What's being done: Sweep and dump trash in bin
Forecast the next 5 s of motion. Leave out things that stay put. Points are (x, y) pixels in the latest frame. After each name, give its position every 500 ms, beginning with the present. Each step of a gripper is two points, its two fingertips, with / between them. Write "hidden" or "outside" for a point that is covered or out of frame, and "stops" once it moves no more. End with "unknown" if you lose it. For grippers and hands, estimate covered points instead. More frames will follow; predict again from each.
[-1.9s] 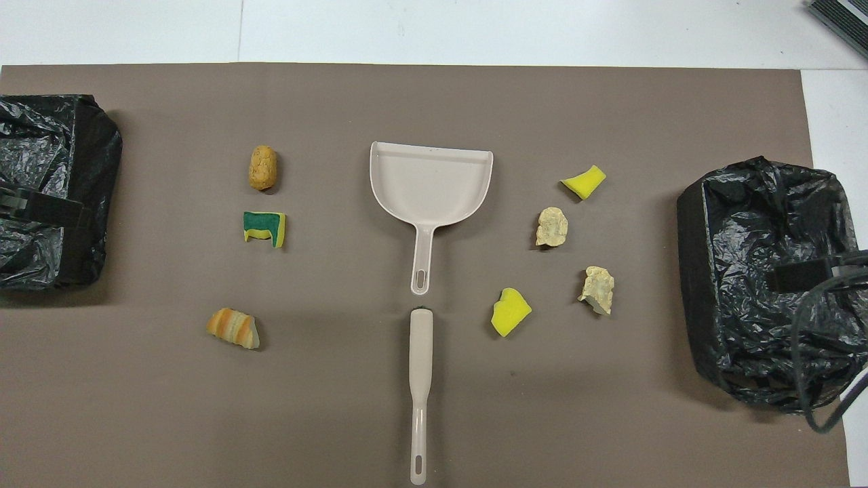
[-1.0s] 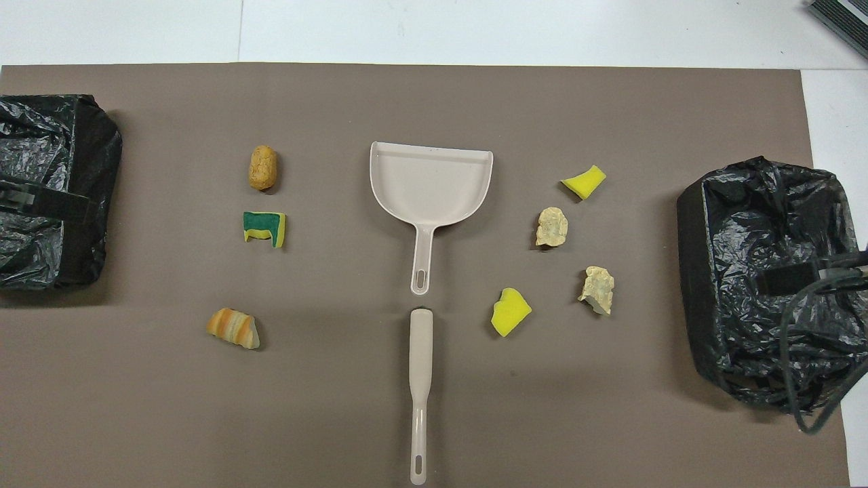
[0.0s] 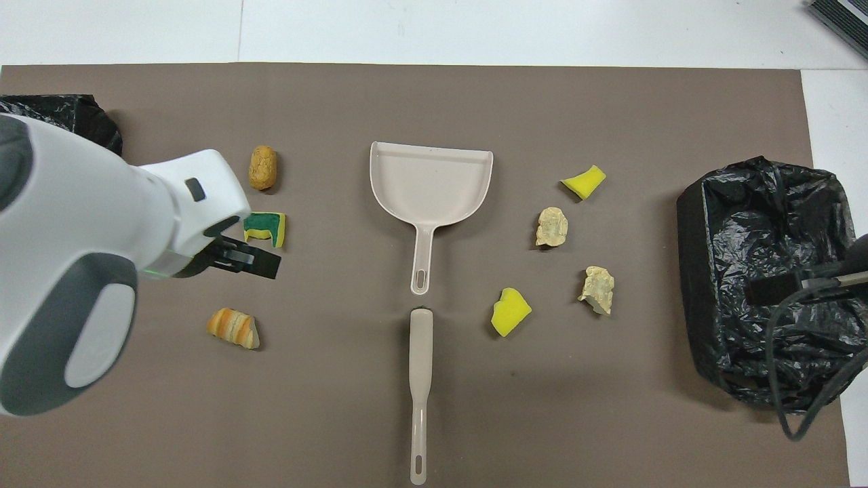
beige hand brush: (420, 392) (420, 392) (420, 392) (420, 392) (420, 392) (420, 392) (420, 389) (382, 376) (300, 351) (242, 316) (161, 352)
robot's left gripper: (267, 265)/(202, 247) (350, 332)/(285, 313) (400, 420)/(334, 400) (442, 450)/(384, 432) (446, 425)/(396, 411) (435, 434)/(410, 426) (419, 445)/(404, 440) (385, 438)/(369, 435) (301, 401)/(283, 398) (203, 350)/(185, 350) (178, 386)/(160, 393)
robot's right gripper: (831, 285)/(755, 295) (732, 263)/(662, 264) (572, 244)/(513, 234) (484, 269)/(429, 257) (450, 271)/(400, 259) (448, 272)/(398, 261) (445, 264)/(402, 258) (444, 262)/(407, 259) (435, 261)/(418, 260) (438, 258)/(421, 257) (452, 261)/(436, 265)

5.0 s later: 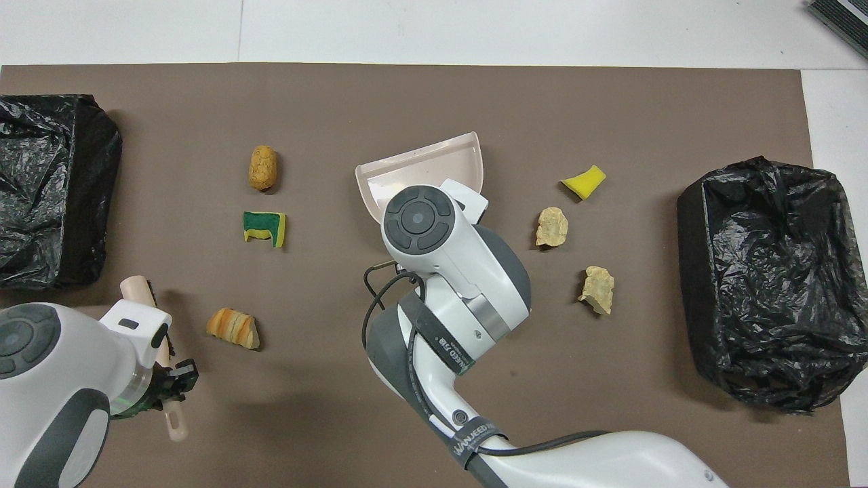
beige dustpan: (430, 201) (407, 237) (394, 268) (396, 283) (401, 286) (410, 287) stops
beige hand brush: (155, 355) (196, 336) (223, 302) (226, 267) (234, 288) (258, 331) (267, 282) (271, 232) (241, 174) (219, 128) (228, 128)
brown potato: (263, 167) (263, 167) (263, 167) (263, 167) (263, 167) (263, 165) (265, 153) (267, 144) stops
green and yellow sponge: (264, 228) (264, 228) (264, 228) (264, 228) (264, 228) (265, 223) (270, 200) (274, 179) stops
striped croissant piece: (233, 328) (240, 321) (248, 316) (254, 313) (254, 313) hidden hidden hidden hidden (283, 211) (283, 211)
robot's left gripper: (179, 390)/(161, 397) (241, 382)/(228, 392) (266, 322)/(254, 333) (252, 296)/(238, 304) (258, 355)/(244, 365) (305, 355)/(294, 366) (312, 285)/(300, 295) (301, 260)/(286, 266) (240, 210)/(225, 208) (199, 167)/(187, 160) (208, 169)/(198, 160)
robot's right gripper: (453, 262)/(436, 267) (442, 279)/(429, 292) (467, 271)/(463, 288) (472, 279)/(471, 297) (478, 276)/(477, 293) stops

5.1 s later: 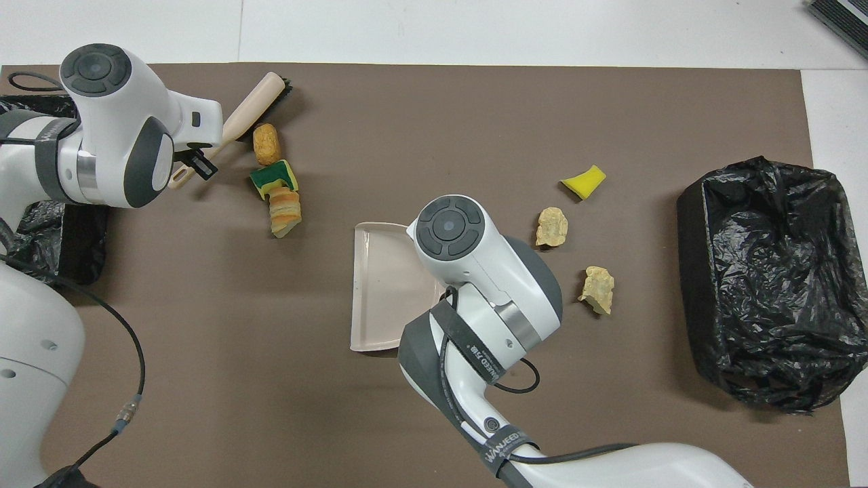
beige dustpan: (410, 287) (410, 287) (410, 287) (410, 287) (410, 287) (415, 282) (427, 270) (461, 241) (552, 216) (703, 231) (810, 247)
beige hand brush: (231, 129) (235, 150) (274, 256) (307, 300) (319, 317) (264, 312) (267, 311) (291, 316) (348, 353) (400, 407) (408, 423)
brown potato: (267, 144) (275, 160) (336, 217) (358, 232) (379, 236) (383, 233) (399, 219) (437, 187) (530, 159) (674, 171) (782, 189)
green and yellow sponge: (274, 179) (285, 194) (342, 262) (374, 281) (417, 292) (420, 288) (432, 278) (470, 255) (560, 232) (706, 246) (817, 261)
striped croissant piece: (283, 211) (289, 227) (316, 270) (345, 292) (392, 318) (395, 314) (406, 301) (439, 277) (527, 256) (675, 270) (786, 286)
robot's left gripper: (211, 175)/(200, 165) (213, 241)/(202, 231) (249, 306)/(238, 297) (308, 356)/(295, 348) (293, 366)/(278, 359) (263, 359)/(247, 356) (271, 357)/(254, 356) (295, 362)/(279, 360) (360, 403)/(344, 402) (417, 462)/(402, 463) outside
robot's right gripper: (479, 276)/(478, 293) (479, 276)/(478, 293) (479, 276)/(478, 293) (480, 276)/(479, 293) (480, 276)/(479, 293) (484, 274)/(483, 291) (500, 262)/(499, 279) (552, 240)/(550, 258) (671, 223)/(668, 242) (844, 244)/(844, 264) outside

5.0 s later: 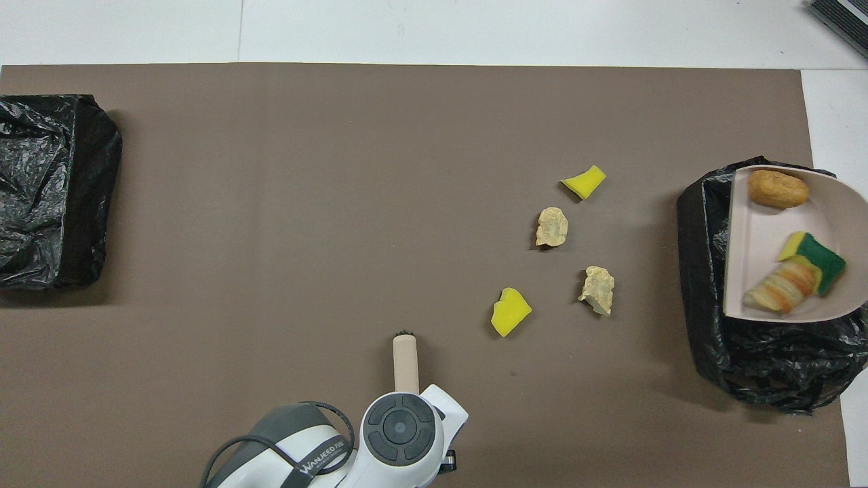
beige dustpan: (807, 247) (853, 252) (834, 263) (838, 277) (827, 273) (716, 206) (575, 189) (486, 206) (418, 224) (401, 229) (404, 228)
brown potato: (779, 188) (826, 198) (785, 214) (737, 243) (743, 237) hidden hidden (743, 237) stops
green and yellow sponge: (814, 262) (859, 256) (766, 280) (742, 283) (742, 283) (742, 283) hidden (742, 283) stops
striped croissant piece: (783, 286) (834, 287) (749, 291) (730, 293) (730, 293) (730, 293) hidden (730, 293) stops
robot's left gripper: (426, 487)/outside outside outside (412, 389)/(355, 394) (265, 264)/(198, 265) (103, 206)/(26, 204) (85, 207)/(12, 190) (72, 215)/outside stops
robot's right gripper: outside outside outside outside outside (823, 238)/(809, 258) (627, 263)/(608, 272) (496, 278)/(477, 282) (428, 294)/(411, 294) (417, 295)/(399, 296) (420, 290)/(403, 291)

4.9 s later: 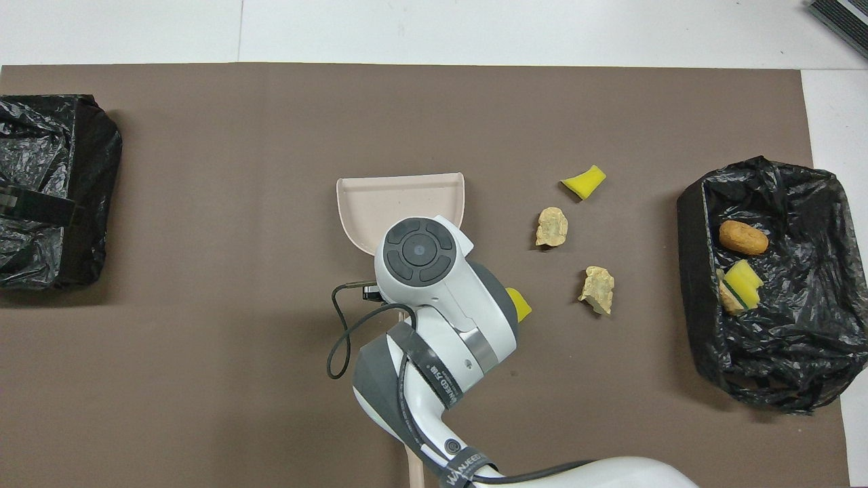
beige hand brush: (412, 435) (412, 435) (412, 435) (412, 435) (412, 435) (412, 435) (412, 435) (412, 435) (418, 432) (459, 417) (558, 375)
robot's left gripper: (74, 214)/outside (74, 214)/outside (73, 214)/outside (75, 214)/outside (83, 216)/(8, 203) (108, 217)/(34, 204) (117, 215)/(43, 202) (266, 209)/(200, 200) (404, 236)/(347, 231) (431, 253)/(376, 249) (427, 279)/(376, 275)
robot's right gripper: (419, 291)/(402, 291) (426, 284)/(409, 285) (444, 266)/(390, 266) (489, 309)/(426, 315) (463, 430)/(402, 438) (459, 481)/(403, 487) outside outside outside (499, 483)/(482, 484) (587, 435)/(570, 436)

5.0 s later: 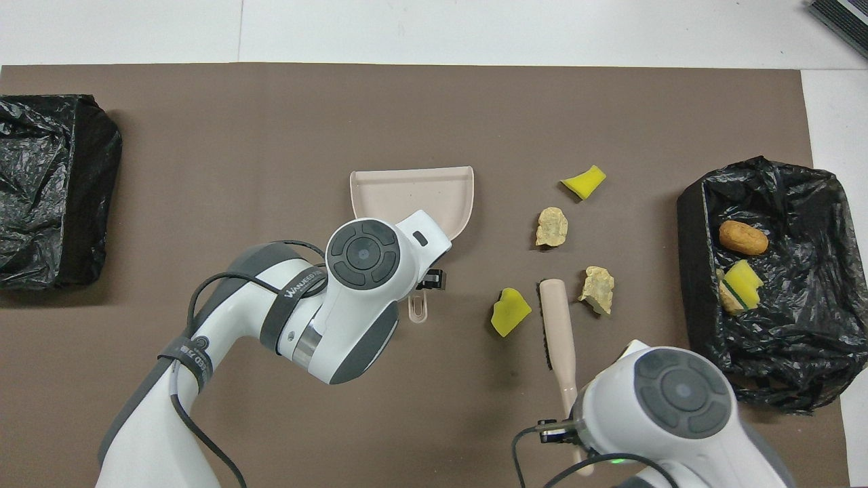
beige dustpan: (412, 222) (412, 222) (412, 222) (412, 222) (418, 216) (399, 198) (376, 213) (376, 228) (382, 252) (397, 291) (397, 293)
beige hand brush: (566, 371) (662, 296) (679, 250) (687, 218) (679, 203) (649, 203) (613, 241) (594, 263) (576, 291) (582, 322) (555, 332)
yellow sponge scrap: (585, 182) (585, 182) (585, 182) (585, 182) (585, 182) (585, 182) (549, 188) (542, 176) stops
pale bread scrap: (551, 228) (551, 228) (551, 228) (551, 228) (551, 228) (551, 228) (551, 228) (548, 230) (531, 245) (525, 252) (522, 251)
robot's left gripper: (428, 281)/(377, 276) (433, 297)/(384, 291) (436, 292)/(387, 287) (428, 280)/(405, 279) (423, 277)/(406, 276) (379, 260)/(363, 253) (328, 254)/(318, 239) (317, 269)/(312, 252) (325, 299)/(323, 281) (324, 307)/(322, 289) (324, 307)/(322, 290)
robot's right gripper: (594, 430)/(576, 431) (694, 350)/(676, 352) (719, 283)/(701, 288) (731, 250)/(715, 257) (717, 232)/(702, 240) (671, 244)/(658, 252) (641, 287)/(628, 293) (600, 336)/(586, 339) (609, 360)/(594, 361) (598, 375)/(582, 375) (504, 391)/(489, 391)

